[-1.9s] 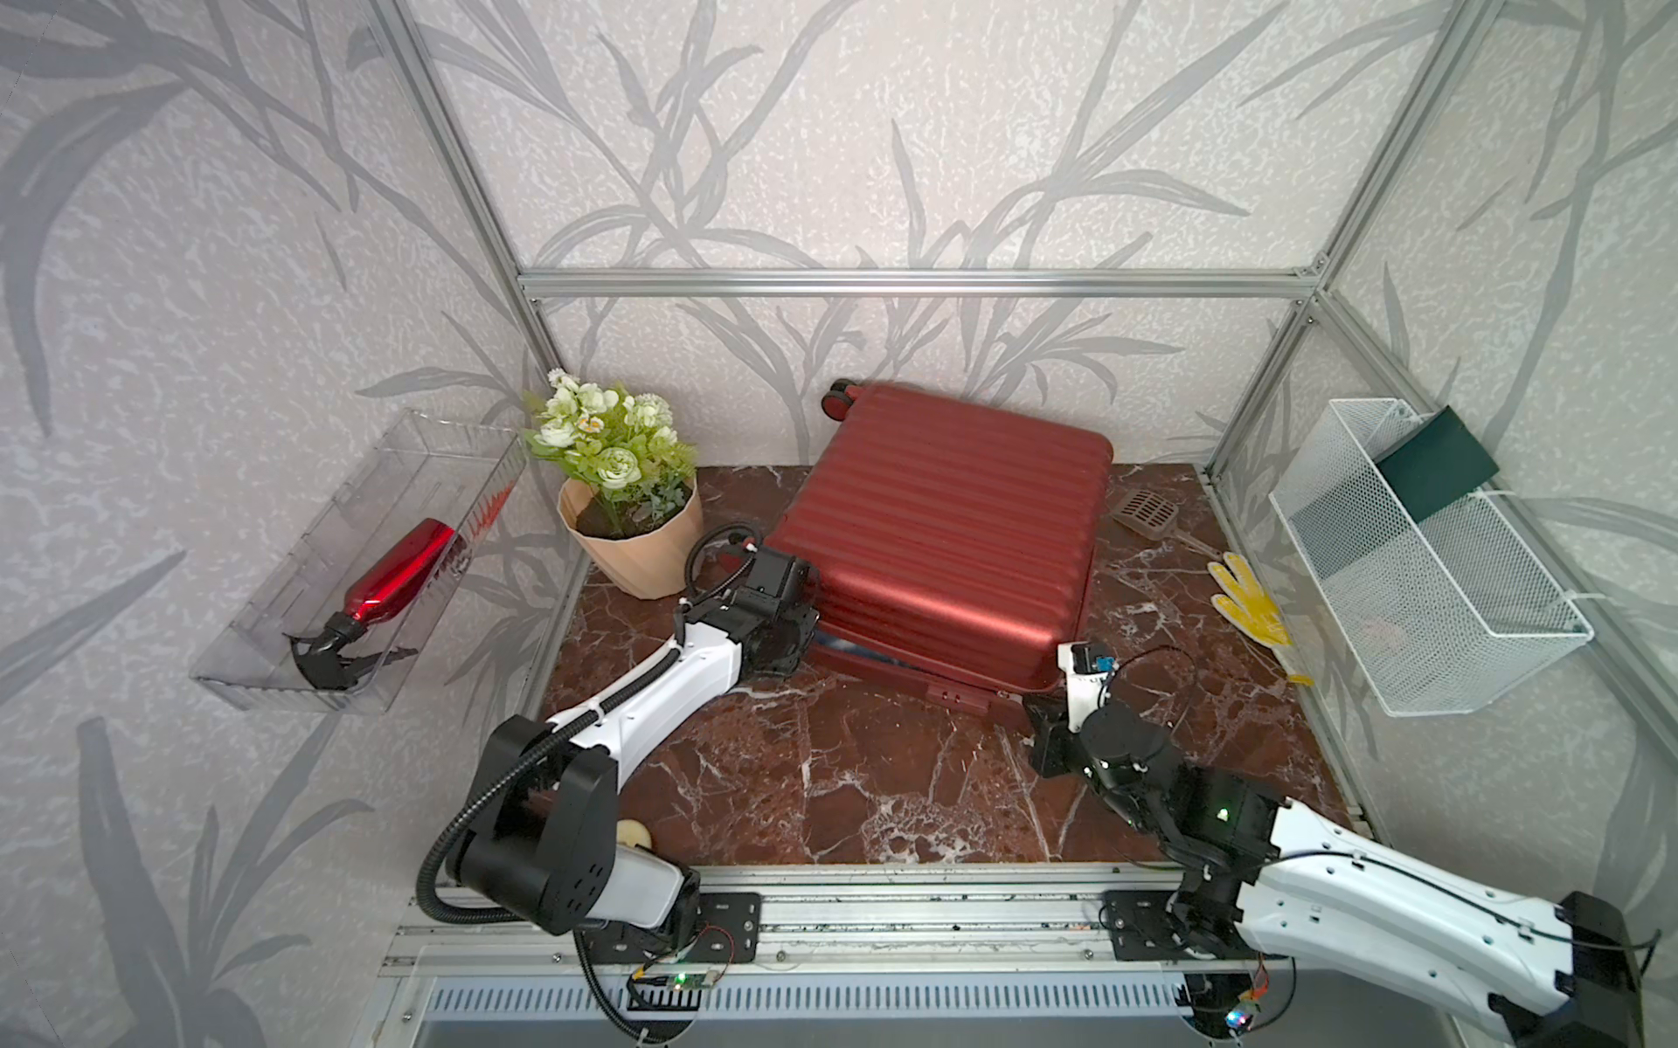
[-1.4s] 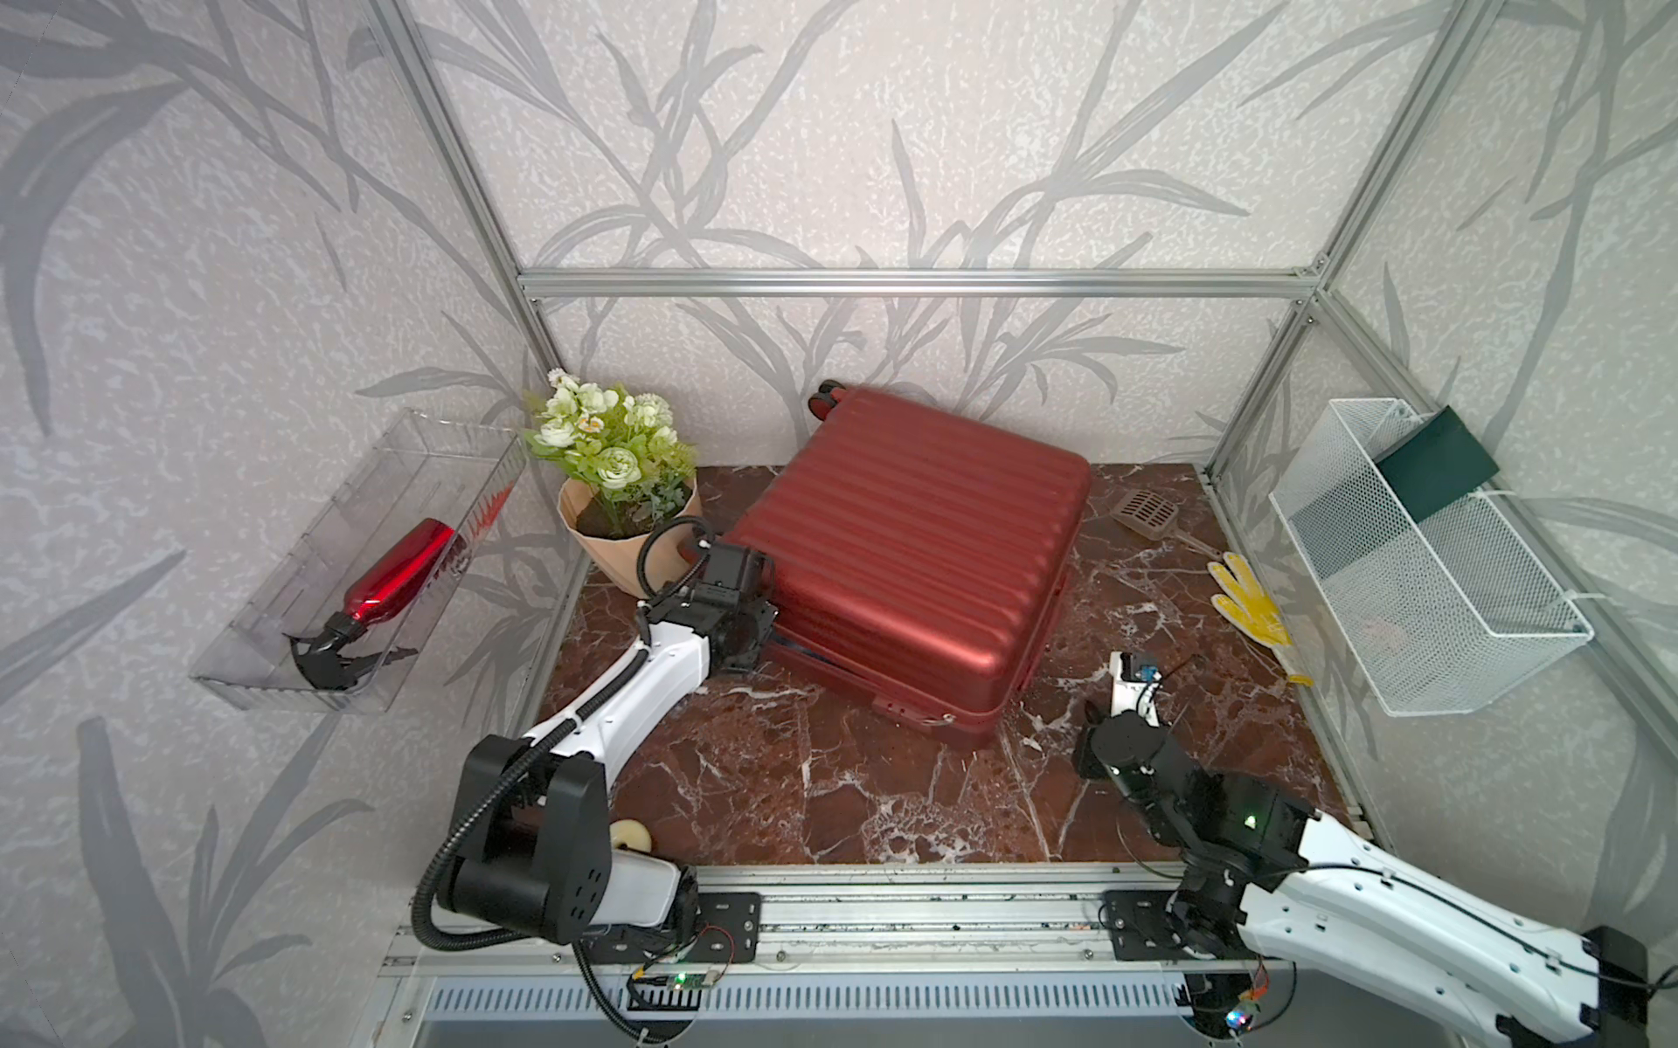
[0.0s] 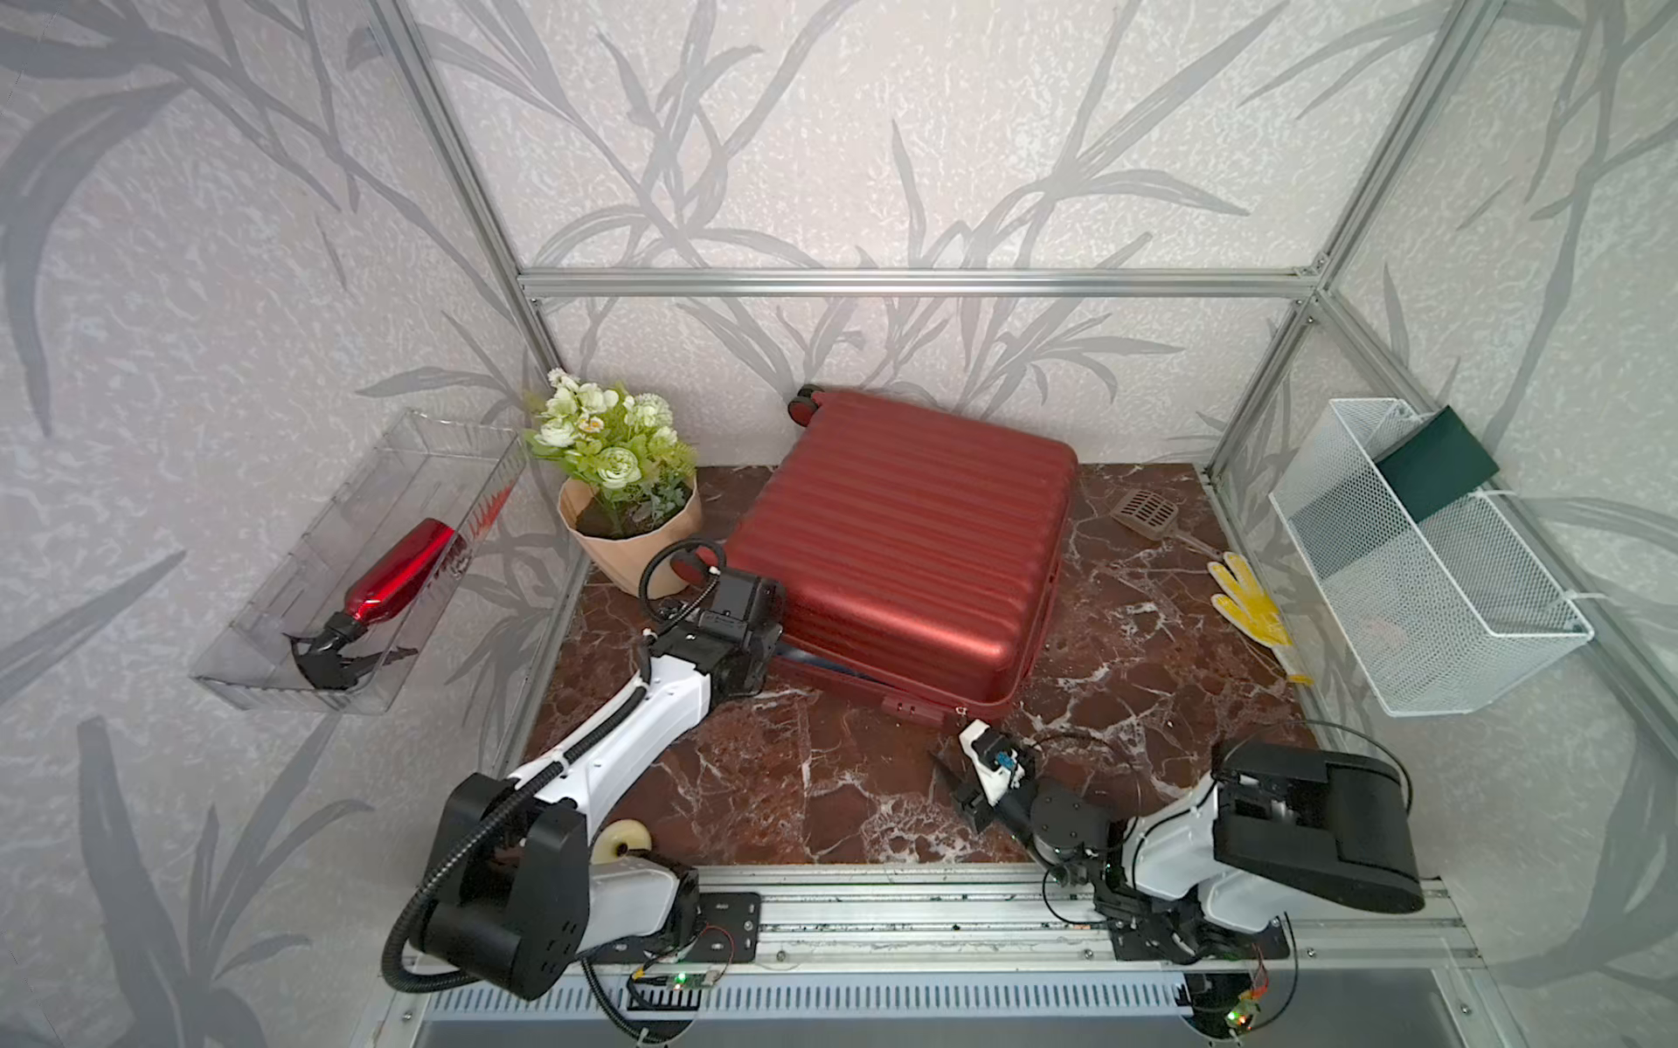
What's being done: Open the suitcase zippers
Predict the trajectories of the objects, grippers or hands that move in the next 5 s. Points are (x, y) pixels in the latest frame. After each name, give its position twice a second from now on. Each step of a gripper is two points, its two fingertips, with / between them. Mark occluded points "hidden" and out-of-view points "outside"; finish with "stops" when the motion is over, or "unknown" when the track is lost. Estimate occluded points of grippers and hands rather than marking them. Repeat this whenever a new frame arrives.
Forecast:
red hard-shell suitcase: (902, 555) (897, 548) (894, 545) (890, 539) (885, 533) (880, 529) (874, 526) stops
right gripper: (931, 755)/(944, 744) (949, 720)/(960, 713) (944, 705)/(954, 700) (947, 690)/(958, 685) (953, 680)/(966, 675) (971, 664)/(982, 660) (976, 667)/(990, 659) (982, 671)/(998, 658) (982, 675)/(1000, 659) (963, 681)/(980, 664) (943, 687)/(960, 669)

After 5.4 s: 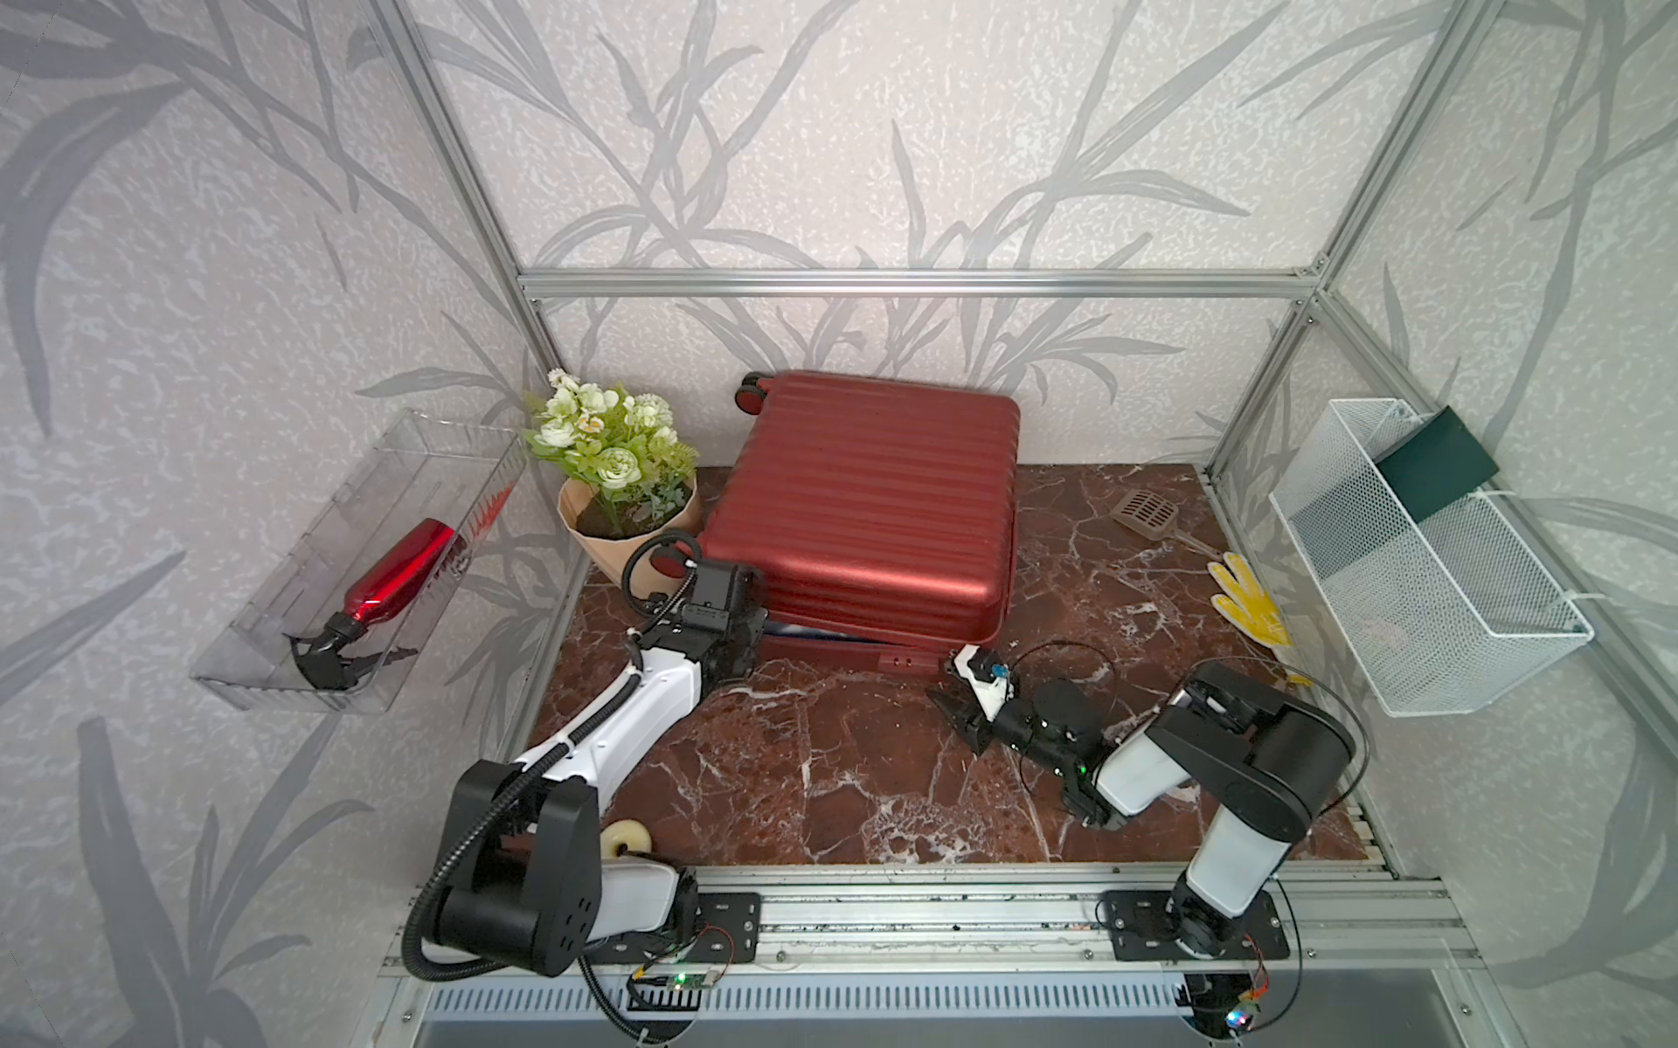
right gripper: (928, 692)/(944, 673) (937, 665)/(950, 656) (947, 652)/(958, 647) (962, 650)/(974, 645) (968, 658)/(981, 652) (968, 673)/(982, 665) (956, 695)/(974, 680) (933, 695)/(949, 679) (931, 683)/(946, 671) (950, 677)/(962, 671) (973, 665)/(983, 660)

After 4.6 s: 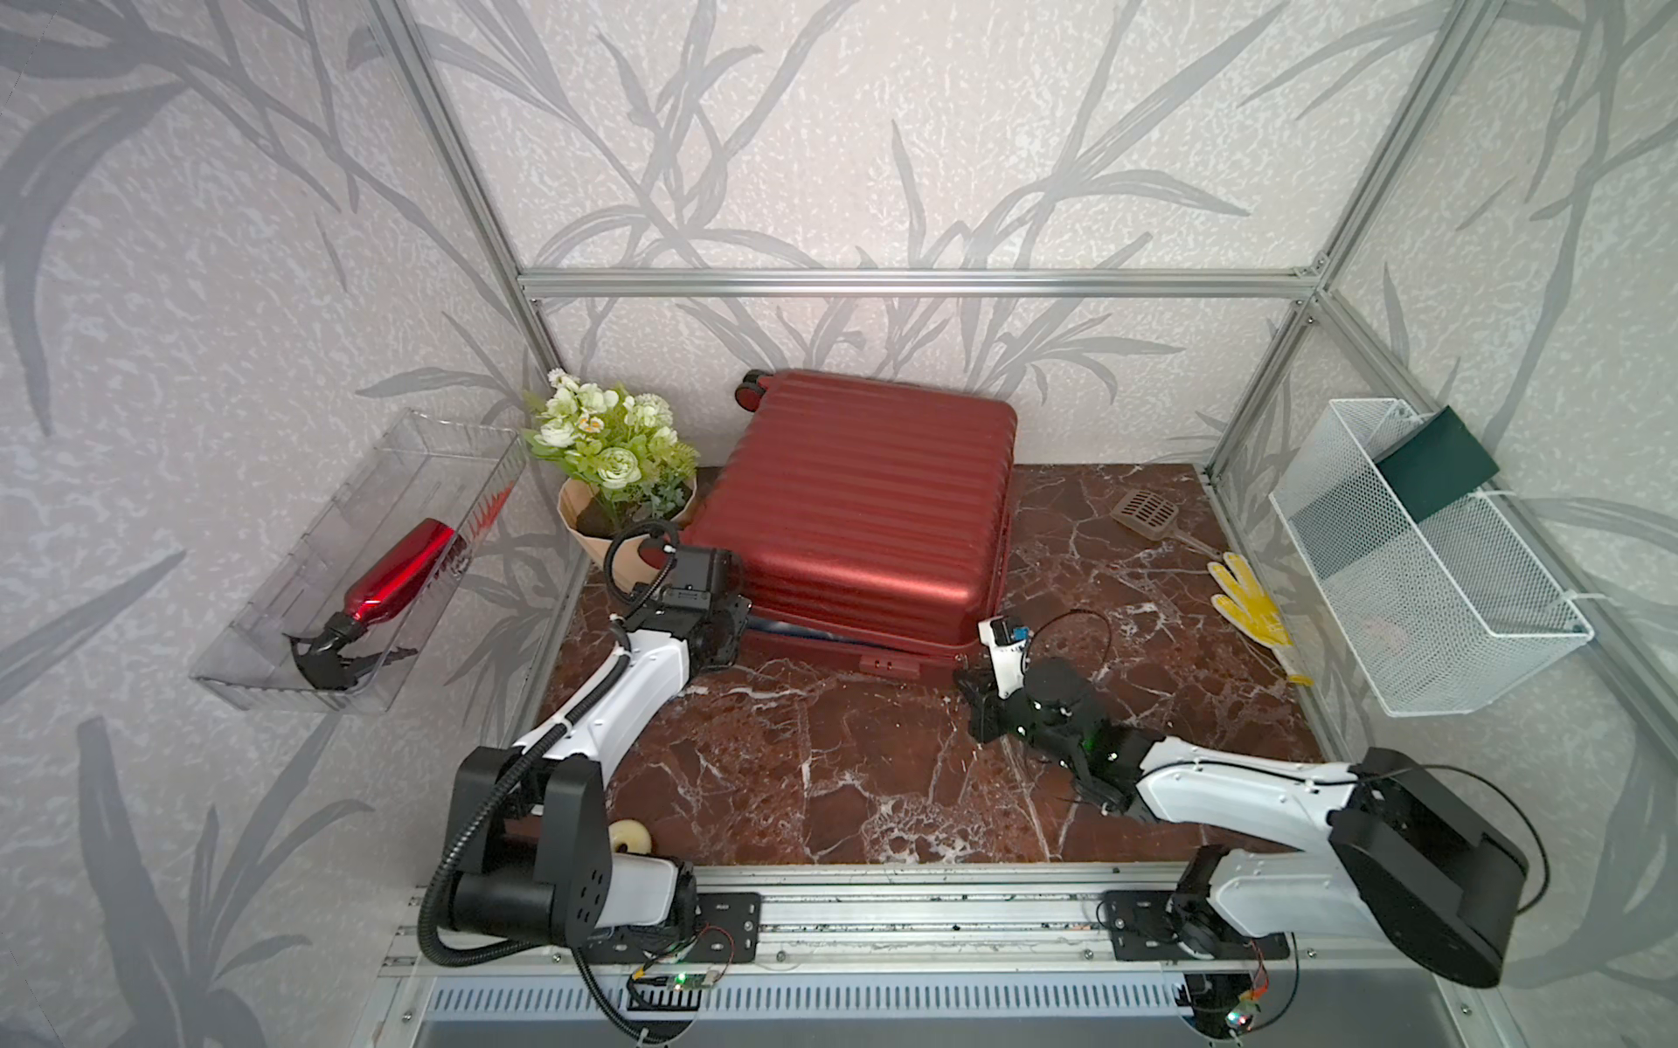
left gripper: (747, 610)/(739, 629) (750, 601)/(741, 621) (761, 592)/(749, 617) (845, 623)/(835, 641) (860, 621)/(849, 639) (858, 622)/(847, 640) (853, 624)/(843, 642) (852, 621)/(841, 639) (857, 610)/(847, 629) (842, 610)/(834, 629) (834, 612)/(825, 630)
right gripper: (954, 676)/(965, 671) (973, 665)/(984, 660) (975, 665)/(986, 660) (977, 665)/(987, 659) (982, 661)/(992, 656) (983, 660)/(994, 655) (983, 659)/(994, 654) (986, 657)/(996, 651) (998, 643)/(1008, 637) (1003, 594)/(1013, 588) (1004, 573)/(1013, 565)

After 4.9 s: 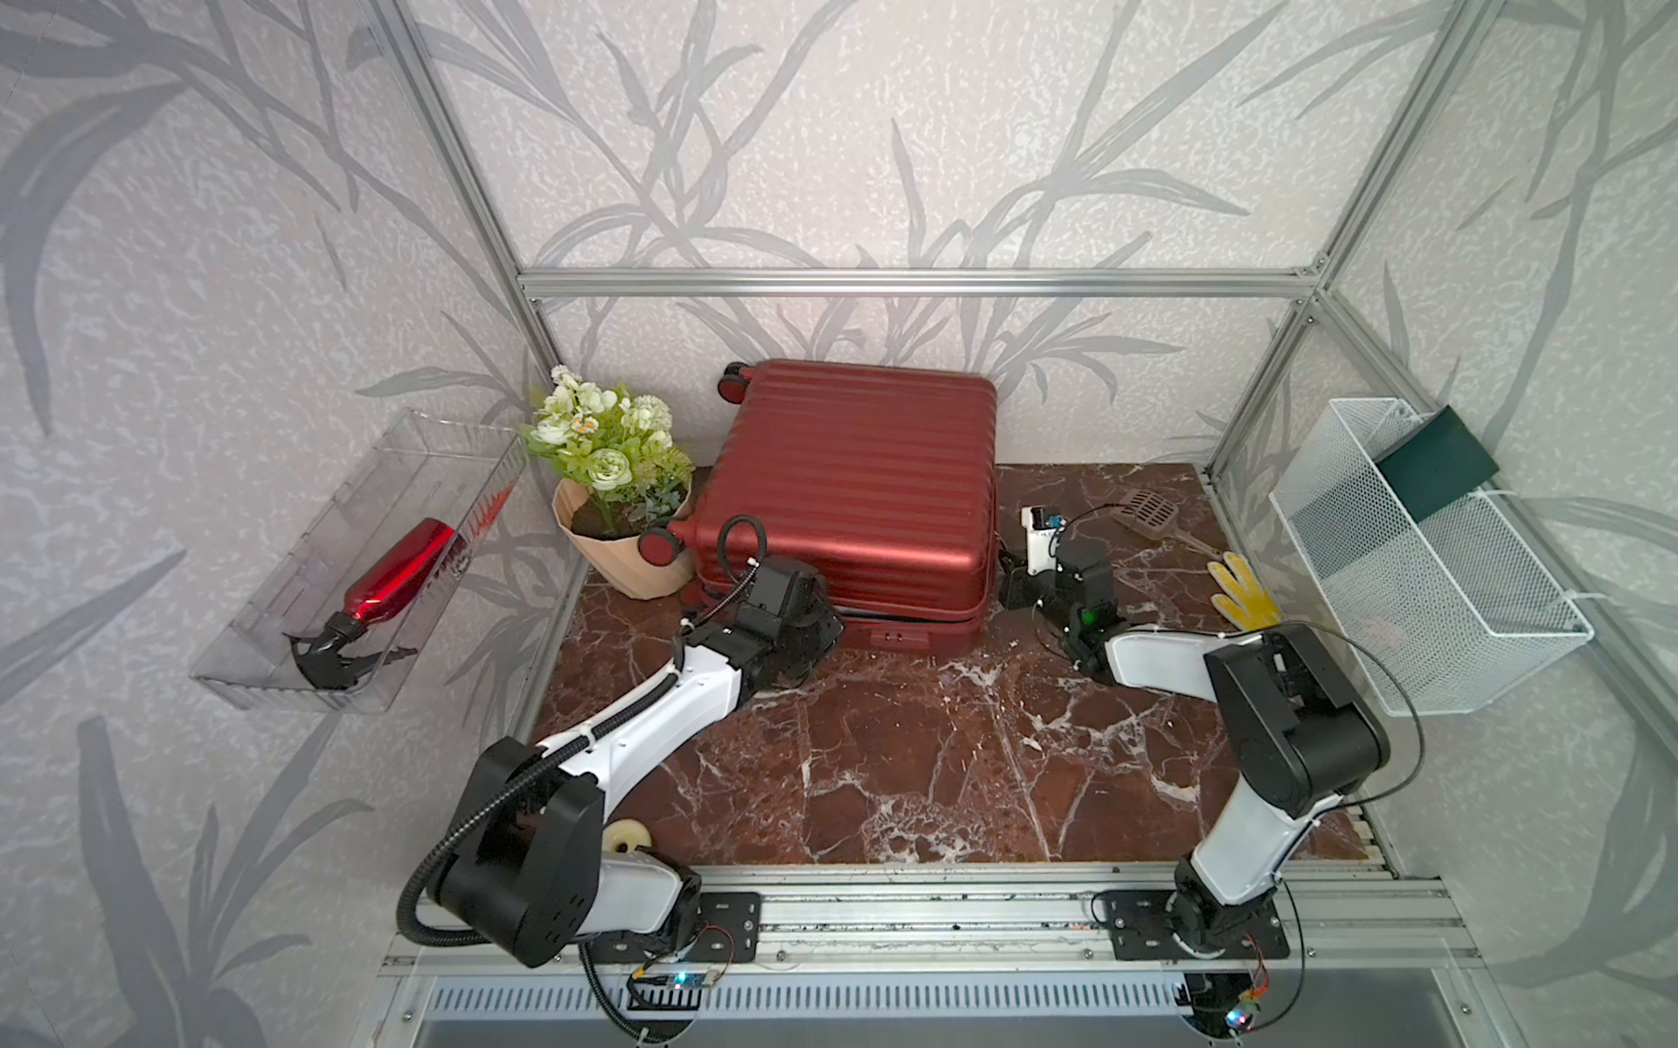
red hard-shell suitcase: (849, 508) (884, 537) (936, 548) (915, 548) (910, 548) (910, 548) (910, 548) (906, 548) stops
left gripper: (834, 610)/(826, 629) (836, 618)/(823, 637) (813, 584)/(800, 603) (825, 640)/(814, 656) (826, 659)/(815, 676) (835, 673)/(826, 691) (866, 697)/(857, 715) (869, 701)/(861, 720) (844, 696)/(838, 714) (833, 692)/(828, 711) (831, 690)/(826, 708)
right gripper: (999, 558)/(1007, 550) (1025, 631)/(1036, 626) (986, 702)/(996, 697) (949, 696)/(959, 691) (940, 692)/(950, 686) (940, 689)/(951, 684) (937, 689)/(948, 684) (934, 691)/(945, 686) (958, 678)/(968, 672) (990, 653)/(999, 647) (1019, 626)/(1027, 619)

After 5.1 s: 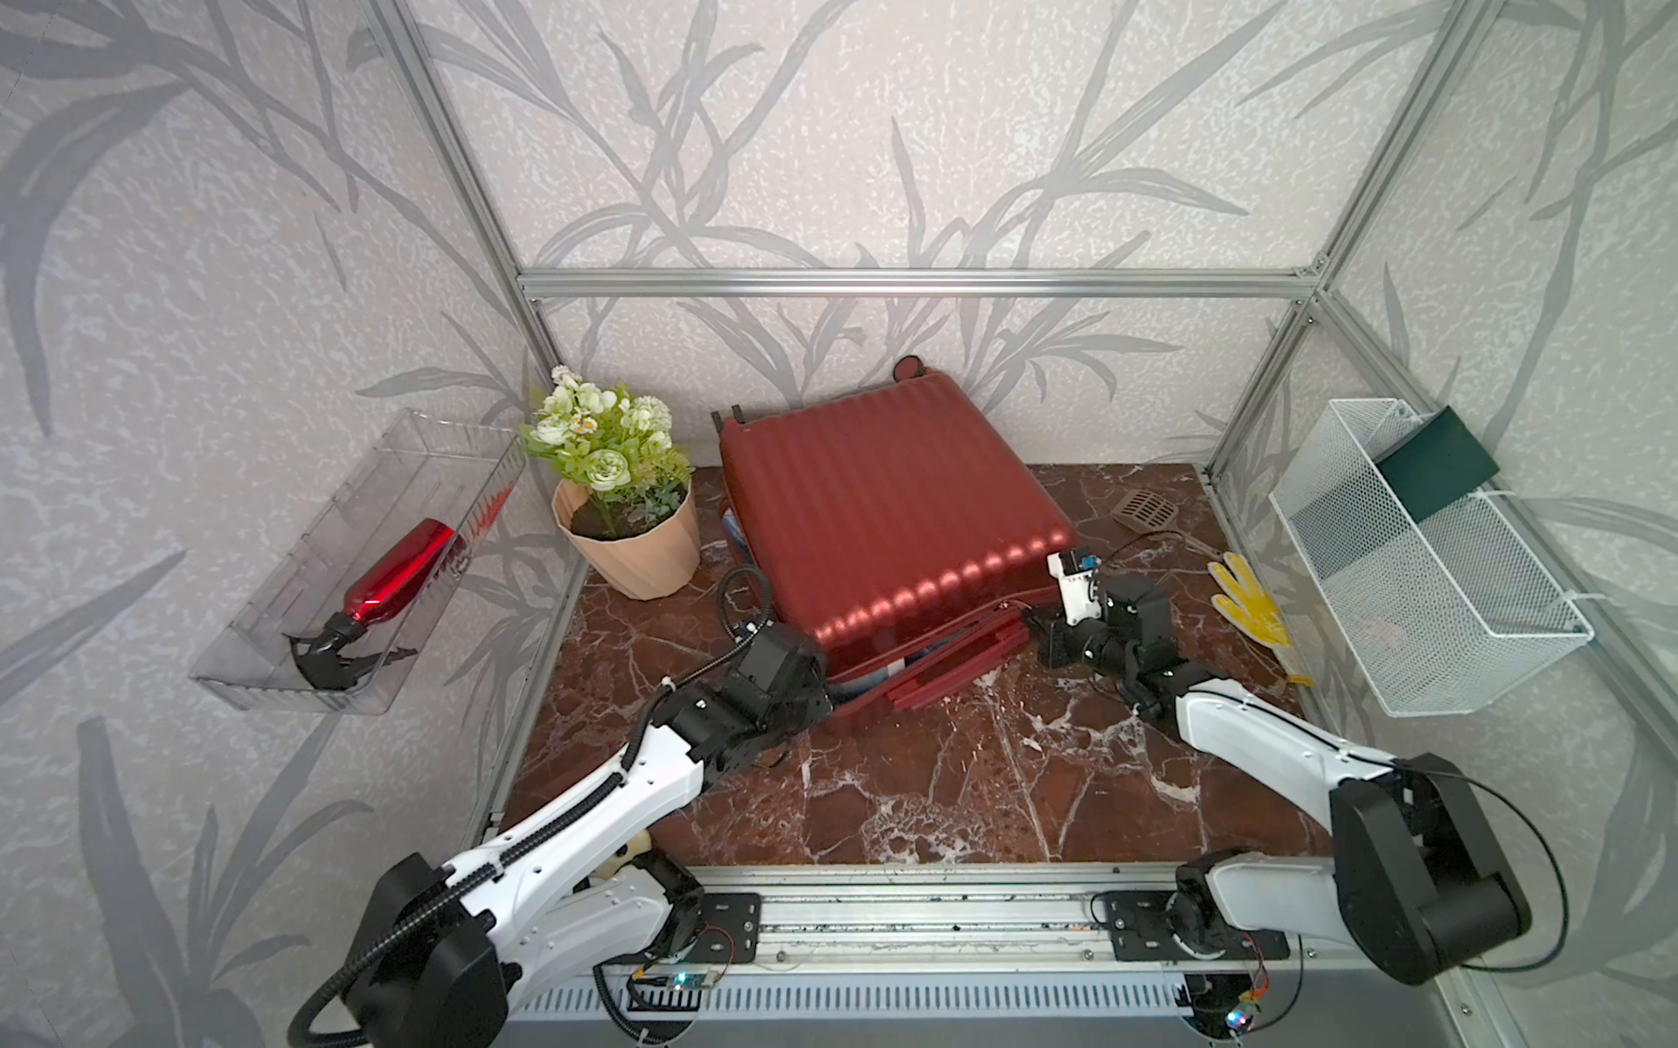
left gripper: (831, 689)/(826, 707) (829, 689)/(824, 707) (813, 689)/(808, 707) (813, 689)/(808, 707) (811, 688)/(806, 706) (807, 686)/(801, 704) (801, 683)/(795, 701) (792, 671)/(786, 690) (779, 636)/(769, 654) (846, 666)/(841, 690) (887, 668)/(881, 692)
right gripper: (1025, 621)/(1033, 613) (1035, 612)/(1043, 603) (1125, 561)/(1135, 545) (1046, 631)/(1059, 624) (997, 655)/(1010, 648) (988, 656)/(1001, 651) (1007, 657)/(1020, 651) (1052, 648)/(1062, 640) (1054, 665)/(1064, 659) stops

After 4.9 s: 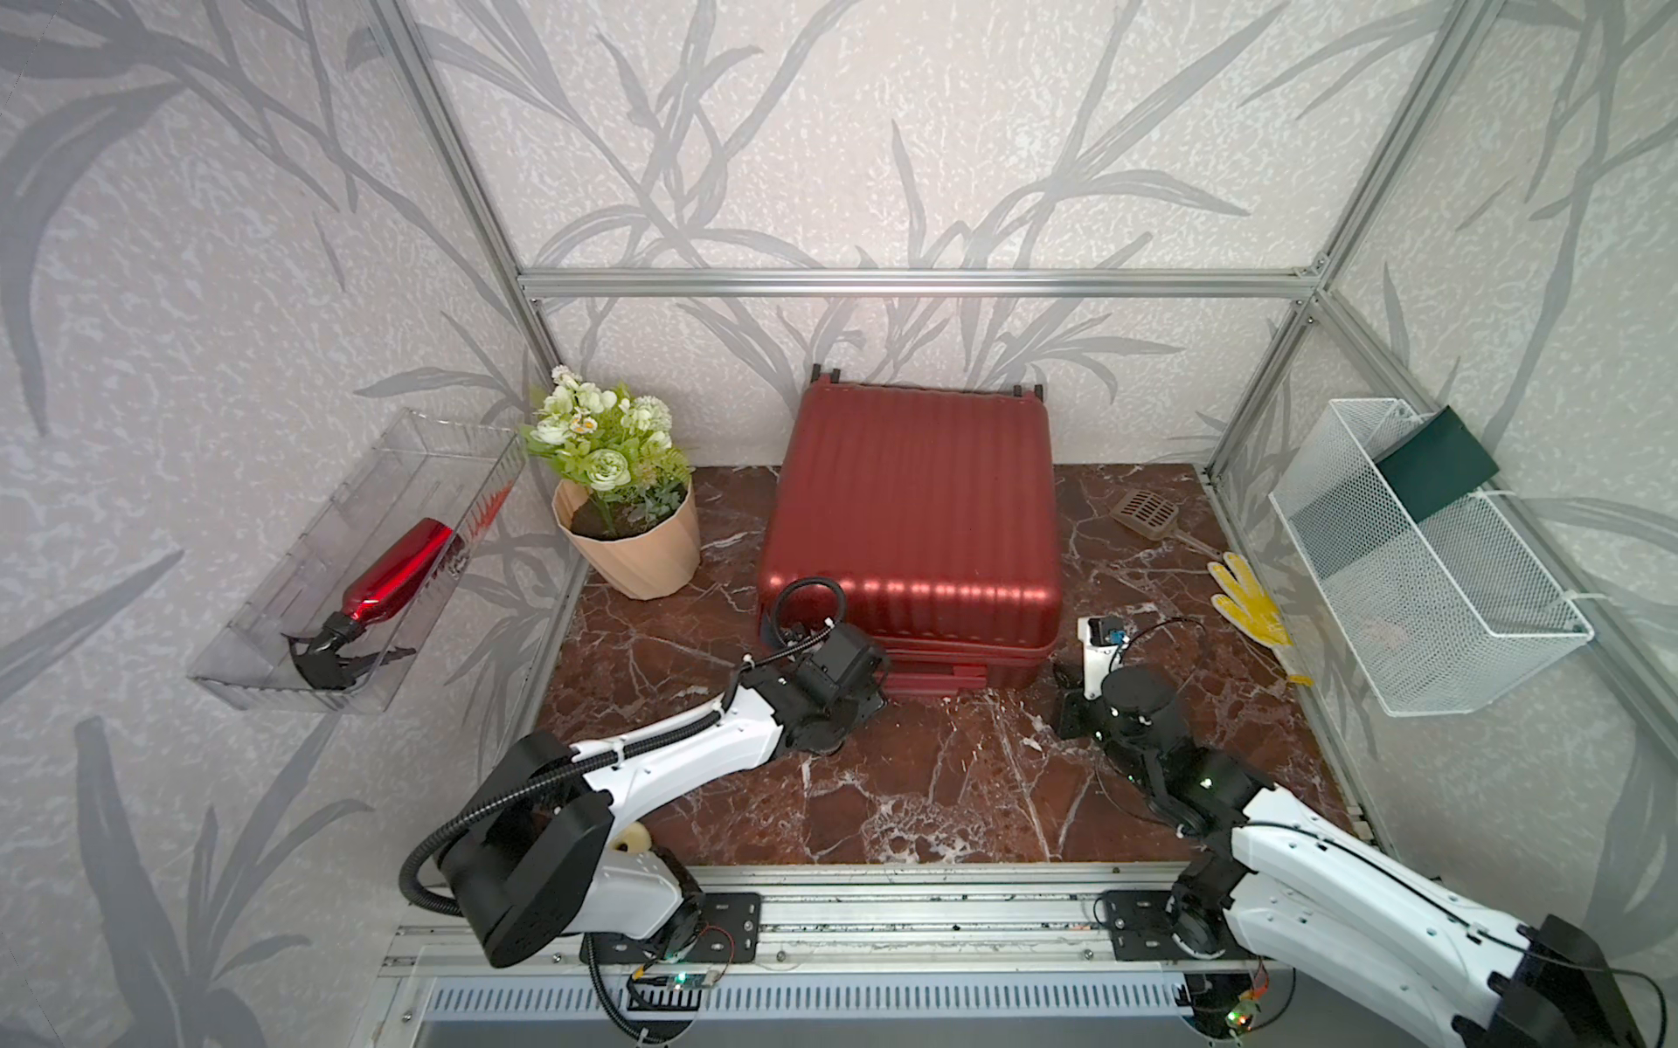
left gripper: (886, 668)/(881, 692) (889, 668)/(883, 692) (886, 655)/(878, 676) (884, 652)/(876, 673) (905, 637)/(894, 655) (906, 637)/(896, 655) (905, 637)/(894, 655) (902, 632)/(892, 650) (870, 584)/(855, 611) (851, 541)/(829, 568) (834, 500)/(805, 524)
right gripper: (1054, 668)/(1065, 663) (1054, 668)/(1065, 663) (1054, 668)/(1065, 663) (1054, 668)/(1065, 663) (1057, 668)/(1067, 663) (1070, 662)/(1080, 655) (1075, 639)/(1085, 631) (1077, 609)/(1088, 601) (1093, 589)/(1097, 566) (1072, 575)/(1069, 547) (1044, 561)/(1036, 532)

